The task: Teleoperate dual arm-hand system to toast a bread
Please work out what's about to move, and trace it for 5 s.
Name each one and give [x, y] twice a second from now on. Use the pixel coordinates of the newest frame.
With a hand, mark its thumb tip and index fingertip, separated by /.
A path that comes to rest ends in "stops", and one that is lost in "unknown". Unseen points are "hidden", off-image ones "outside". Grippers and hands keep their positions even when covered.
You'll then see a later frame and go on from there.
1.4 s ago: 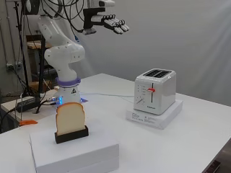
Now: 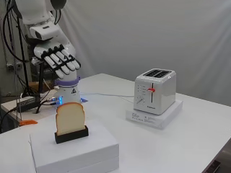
slice of bread: [71, 121] [69, 119] [88, 90] [141, 57] [157, 57] [163, 66] [162, 70] [161, 74] [161, 74] [161, 74] [160, 78]
five-fingered robot hand: [69, 68]/[79, 67] [62, 104]/[65, 107] [80, 80]/[83, 82] [136, 49]/[142, 49] [153, 50]/[161, 51] [159, 59]/[168, 61] [162, 60]/[170, 58] [163, 62]/[171, 58] [160, 74]/[169, 81] [158, 86]/[166, 103] [155, 90]/[165, 106]

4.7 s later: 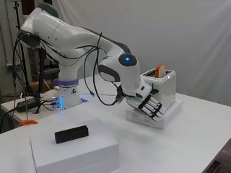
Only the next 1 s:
slice of bread: [161, 74] [159, 81] [159, 81]
five-fingered robot hand: [157, 91]/[165, 112] [154, 89]/[164, 102] [139, 15]/[151, 9]

